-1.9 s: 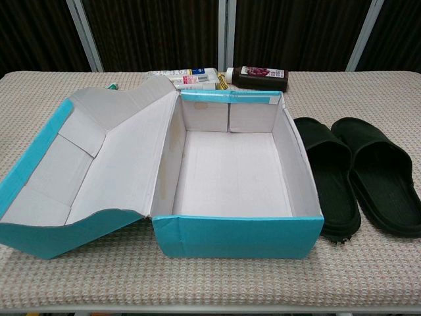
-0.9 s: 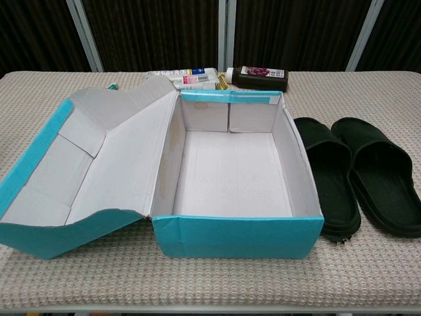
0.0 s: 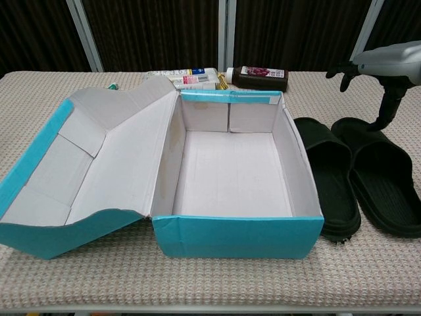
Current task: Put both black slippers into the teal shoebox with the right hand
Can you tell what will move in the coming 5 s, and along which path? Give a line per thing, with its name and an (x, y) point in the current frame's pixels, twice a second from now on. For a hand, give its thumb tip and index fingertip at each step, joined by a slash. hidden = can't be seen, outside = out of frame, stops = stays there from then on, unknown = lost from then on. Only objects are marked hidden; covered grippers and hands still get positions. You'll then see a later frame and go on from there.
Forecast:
black slipper: (326, 178) (326, 178) (326, 178) (326, 178) (326, 178) (326, 178) (326, 167) (330, 138) (308, 105) (261, 108) (220, 119)
right robot hand: (369, 129)/(327, 76) (358, 140)/(313, 90) (337, 146)/(299, 101) (326, 144)/(289, 104) (320, 147)/(287, 107) (316, 145)/(287, 107) (326, 134)/(293, 95) (339, 99)/(299, 52) (324, 60)/(282, 13) (278, 65)/(236, 4) (236, 81)/(209, 6)

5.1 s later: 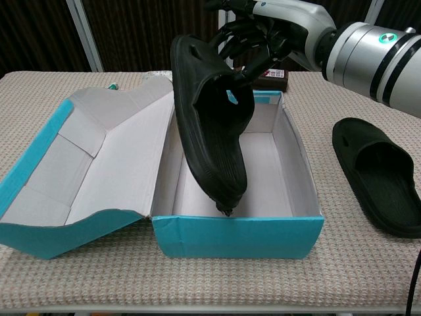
black slipper: (212, 120) (212, 122) (205, 135) (195, 134) (195, 144) (204, 150) (205, 147) (203, 153) stops
right robot hand: (229, 83)/(205, 7) (232, 90)/(214, 16) (225, 108)/(210, 35) (216, 110)/(205, 41) (218, 128)/(205, 61) (224, 138)/(212, 74) (224, 137)/(202, 69) (221, 148)/(197, 80) (220, 146)/(193, 72) (235, 113)/(201, 53) (208, 114)/(181, 30)

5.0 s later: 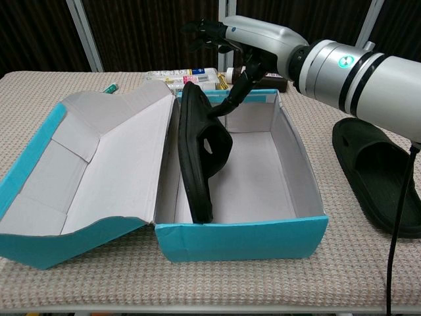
black slipper: (201, 155) (201, 155) (202, 167) stops
right robot hand: (208, 114)/(181, 30) (195, 109)/(175, 27) (201, 132)/(177, 51) (201, 142)/(180, 66) (233, 112)/(213, 36) (312, 92)/(292, 20) (386, 113)/(351, 50) (410, 143)/(358, 93) (396, 155)/(341, 109) (387, 159)/(334, 115) (381, 159)/(329, 117)

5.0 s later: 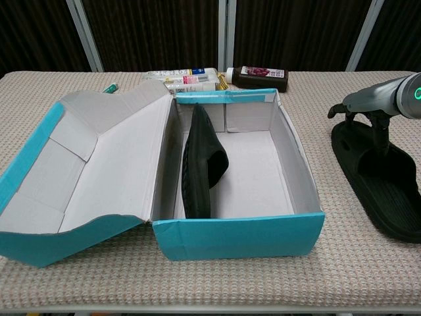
black slipper: (201, 165) (201, 165) (201, 165) (201, 165) (201, 165) (201, 166) (202, 166) (204, 167) (204, 170) (205, 172) (205, 173)
black slipper: (382, 180) (380, 178) (386, 157) (356, 111) (309, 91) (276, 116) (268, 141) (267, 152) (266, 164) (266, 171) (264, 175)
teal shoebox: (167, 174) (167, 174) (167, 174) (167, 174) (167, 174) (168, 175) (170, 176) (171, 176) (172, 178) (172, 180) (172, 182)
right robot hand: (381, 159)/(329, 117) (376, 153)/(326, 107) (388, 130)/(336, 79) (367, 76)/(322, 22) (325, 52)/(291, 0) (288, 80)/(254, 14) (278, 108)/(242, 41) (279, 125)/(243, 61) (280, 142)/(239, 82) (279, 148)/(236, 87) (270, 146)/(232, 79)

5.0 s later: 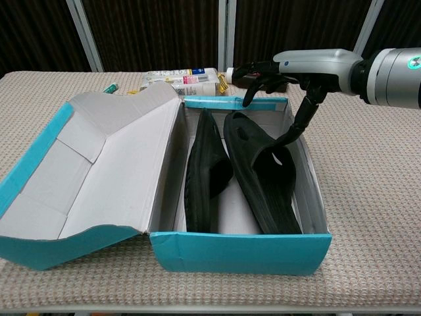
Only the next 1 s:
right robot hand: (270, 146)/(232, 79) (267, 106)/(226, 24) outside

